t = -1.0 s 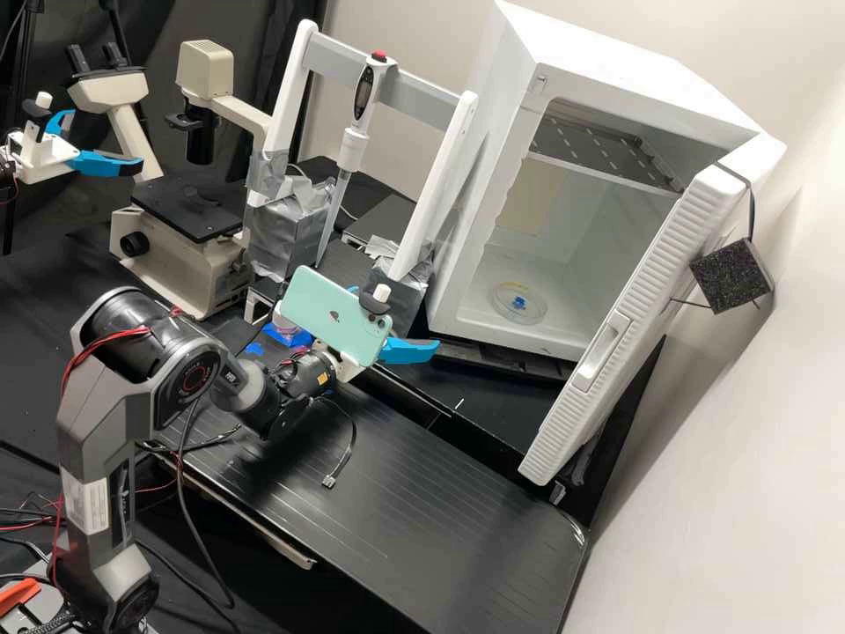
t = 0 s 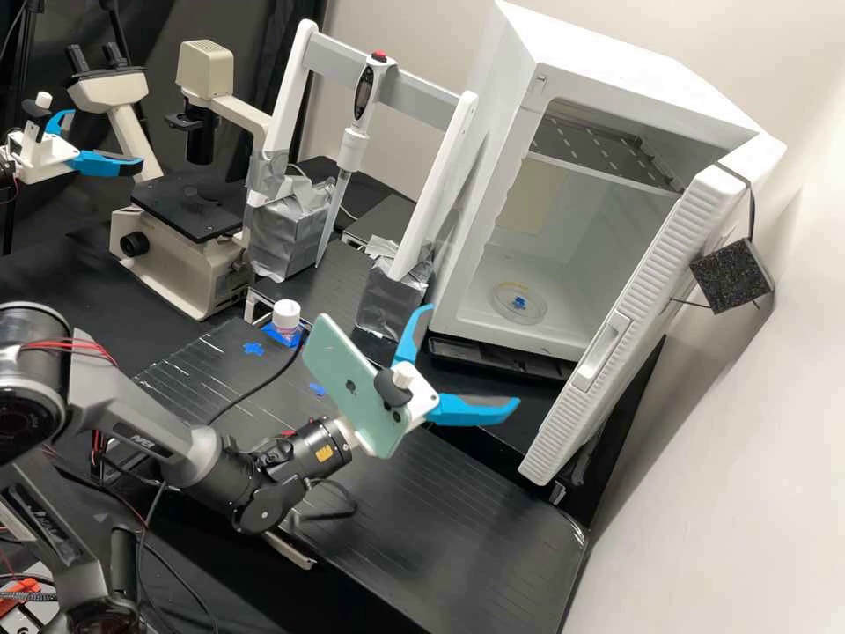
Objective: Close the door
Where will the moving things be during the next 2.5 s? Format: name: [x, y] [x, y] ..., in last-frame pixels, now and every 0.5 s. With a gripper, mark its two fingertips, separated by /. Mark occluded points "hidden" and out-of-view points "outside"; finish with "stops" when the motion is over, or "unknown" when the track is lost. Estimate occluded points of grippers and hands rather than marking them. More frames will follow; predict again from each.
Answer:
white incubator door: [647, 309] [647, 309] [646, 308] [636, 299] [613, 266] [590, 232]
robot's right gripper: [505, 402]/[409, 301] [588, 467]/[500, 341] [612, 445]/[520, 334] [591, 431]/[503, 320] [507, 349]/[404, 269] [475, 317]/[363, 252]

